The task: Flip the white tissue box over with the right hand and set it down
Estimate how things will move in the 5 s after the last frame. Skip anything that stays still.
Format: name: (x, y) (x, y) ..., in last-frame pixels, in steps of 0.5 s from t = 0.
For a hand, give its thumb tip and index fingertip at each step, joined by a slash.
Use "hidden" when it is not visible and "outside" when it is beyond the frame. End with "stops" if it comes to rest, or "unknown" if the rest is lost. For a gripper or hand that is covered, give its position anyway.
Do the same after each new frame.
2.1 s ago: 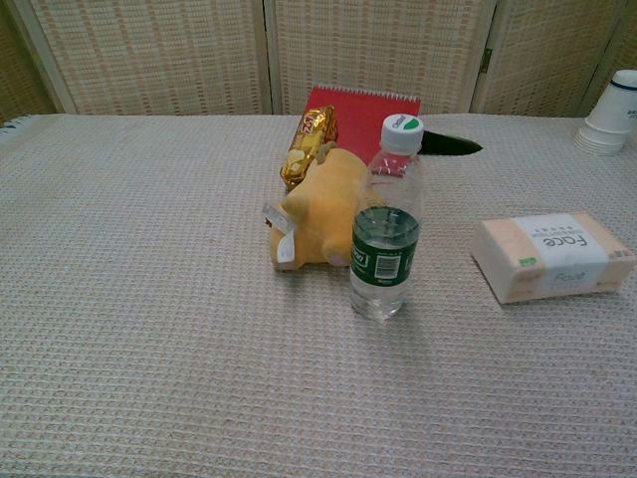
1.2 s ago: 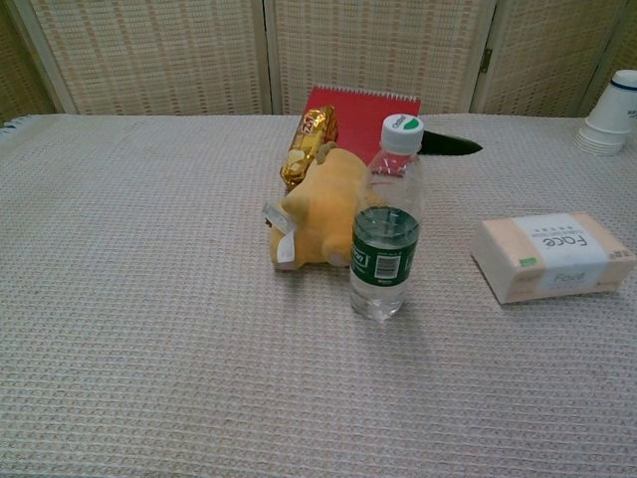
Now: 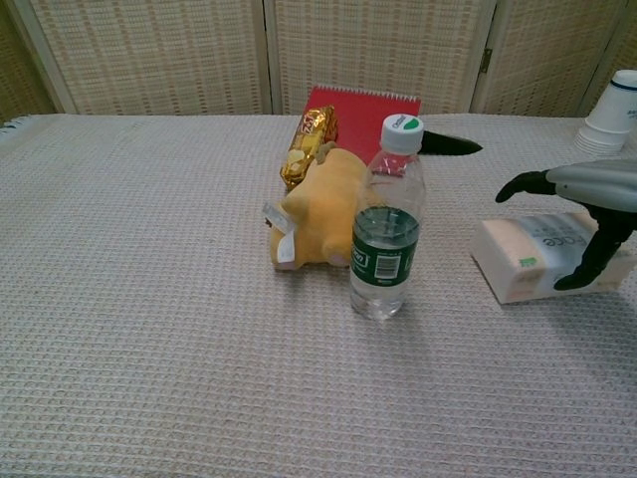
white tissue pack: (551, 256) (543, 254) (544, 256) (523, 222) (559, 158) (551, 184) (543, 198) (536, 203) (538, 204) (547, 203) (552, 203)
right robot hand: (555, 287)/(497, 200) (539, 301)/(487, 224) (532, 301)/(491, 237) (518, 244)/(496, 178) (588, 152)/(577, 100) (576, 178)/(568, 132) (561, 188)/(557, 149) (549, 196)/(545, 157) (553, 194)/(552, 149) (567, 185)/(569, 133) (591, 165)/(583, 77)

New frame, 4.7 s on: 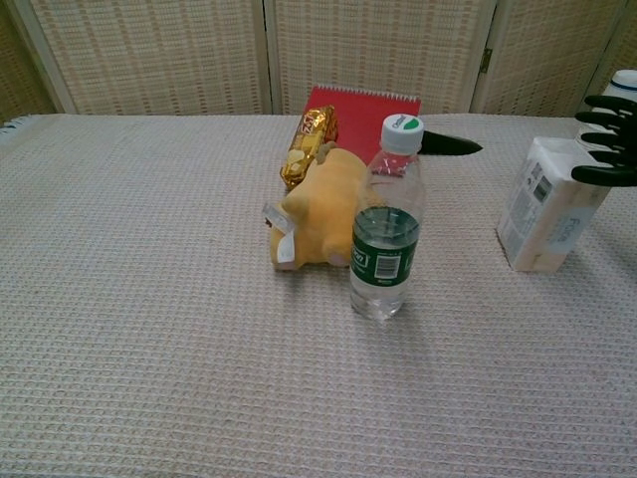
white tissue pack: (552, 203) (552, 203) (552, 203) (552, 203) (552, 203) (552, 203) (555, 207) (515, 136) (514, 119) (495, 177) (495, 208)
right robot hand: (572, 173)/(576, 116) (607, 157)/(589, 43) (625, 177)/(570, 80) (605, 187)/(554, 99) (580, 195)/(534, 115) (572, 202)/(529, 135) (568, 201)/(536, 144) (541, 129)/(539, 72) (558, 113)/(552, 72) (537, 174)/(527, 128) (534, 208)/(524, 160)

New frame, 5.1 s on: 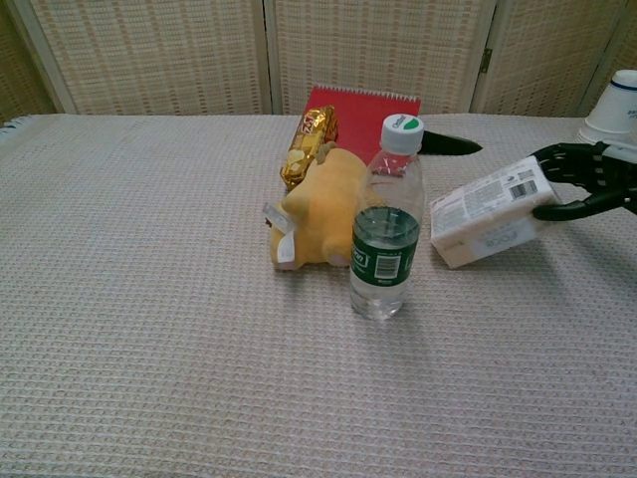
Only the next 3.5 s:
white tissue pack: (496, 212) (510, 233) (515, 240) (518, 238) (522, 236) stops
right robot hand: (533, 212)/(524, 163) (550, 249)/(533, 198) (556, 263)/(536, 208) (556, 264)/(539, 208) (561, 262)/(539, 204) (567, 256)/(543, 186) (615, 245)/(570, 158) outside

